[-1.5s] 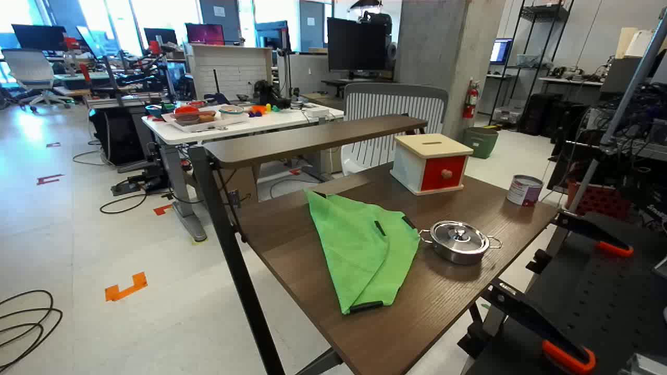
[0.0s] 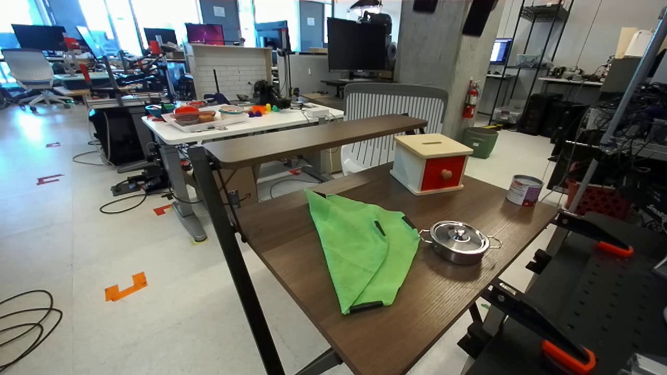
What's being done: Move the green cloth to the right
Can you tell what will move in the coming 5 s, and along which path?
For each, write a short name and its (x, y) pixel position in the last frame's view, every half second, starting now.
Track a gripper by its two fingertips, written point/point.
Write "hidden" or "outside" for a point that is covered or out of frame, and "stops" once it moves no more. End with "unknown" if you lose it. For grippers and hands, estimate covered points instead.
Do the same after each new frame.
green cloth: (364, 246) (364, 246) (364, 246) (364, 246) (364, 246) (365, 244) (370, 239) (374, 234) (382, 227) (395, 218) (406, 212)
gripper: (470, 34)/(427, 14) (433, 145)/(392, 152) (398, 197)/(357, 212) (378, 217)/(339, 232) (377, 228)/(339, 243) (379, 232)/(342, 248) (380, 232)/(344, 248) (385, 225)/(351, 239) (395, 221)/(360, 234) (408, 215)/(374, 226) (421, 210)/(387, 219)

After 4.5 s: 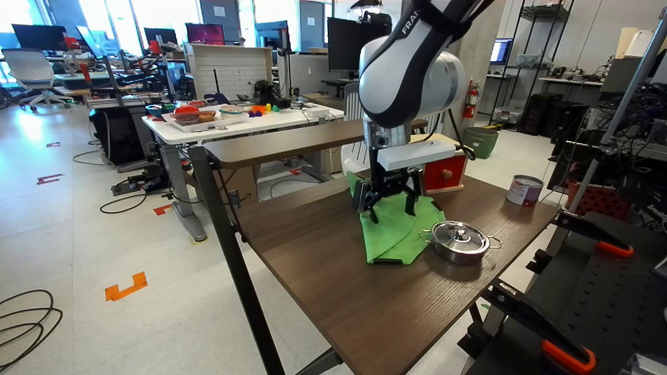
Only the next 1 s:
gripper: (409, 215)/(375, 226) (421, 210)/(387, 219) (419, 205)/(385, 212)

